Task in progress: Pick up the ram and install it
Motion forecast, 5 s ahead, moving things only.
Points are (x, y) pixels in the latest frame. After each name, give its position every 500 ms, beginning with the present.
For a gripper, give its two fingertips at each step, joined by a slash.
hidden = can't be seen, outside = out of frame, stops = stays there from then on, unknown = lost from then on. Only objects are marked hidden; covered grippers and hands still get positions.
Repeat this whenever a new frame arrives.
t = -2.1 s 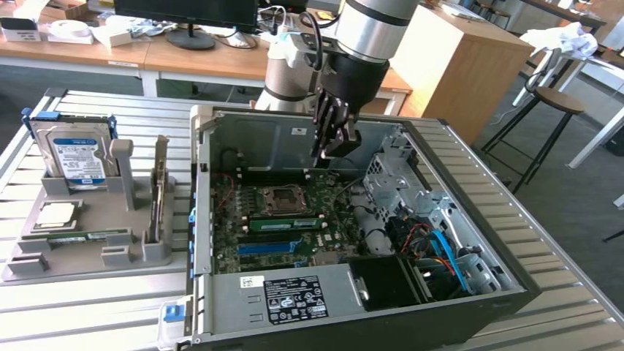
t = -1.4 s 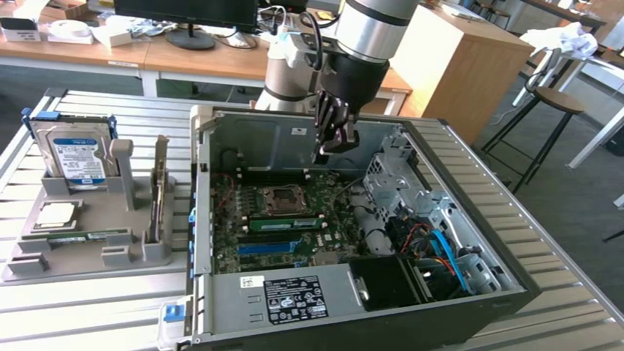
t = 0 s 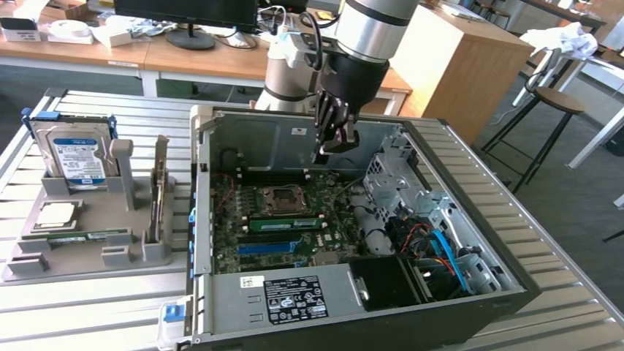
gripper: (318, 161)/(318, 162) (318, 161)/(318, 162) (320, 161)/(320, 162) (325, 161)/(325, 161) (330, 161)/(330, 161) (333, 161)/(333, 161) (334, 161)/(334, 161) (334, 161)/(334, 161) (333, 162)/(333, 162) (333, 164)/(333, 164) (332, 167)/(332, 167)

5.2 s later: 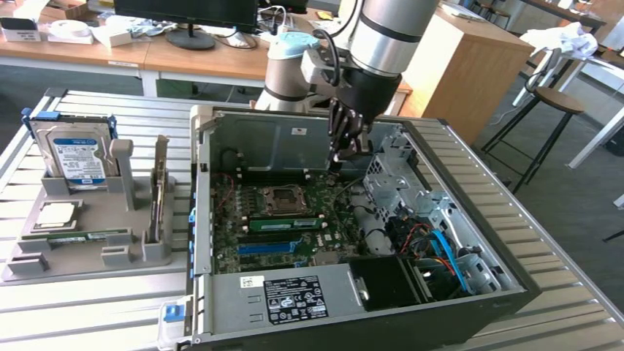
gripper: (331, 168)/(331, 168) (331, 170)/(331, 170) (330, 172)/(330, 172) (329, 174)/(329, 175) (328, 176)/(328, 177) (328, 178)/(328, 178) (327, 179)/(327, 179) (327, 180)/(327, 180) stops

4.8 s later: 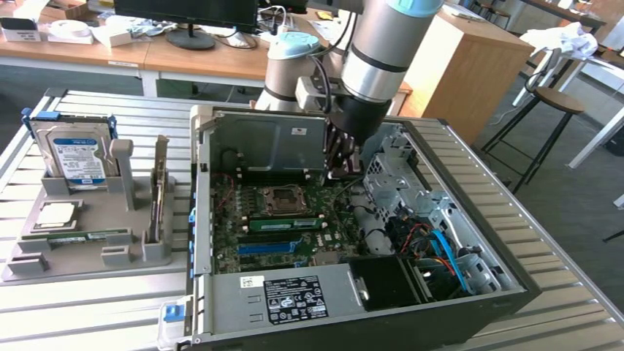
gripper: (326, 184)/(326, 184) (325, 185)/(325, 185) (325, 186)/(325, 186) (325, 187)/(325, 187) (324, 189)/(324, 189) (324, 190)/(324, 191) (323, 192)/(323, 192) (322, 194)/(322, 194) (322, 196)/(322, 196) stops

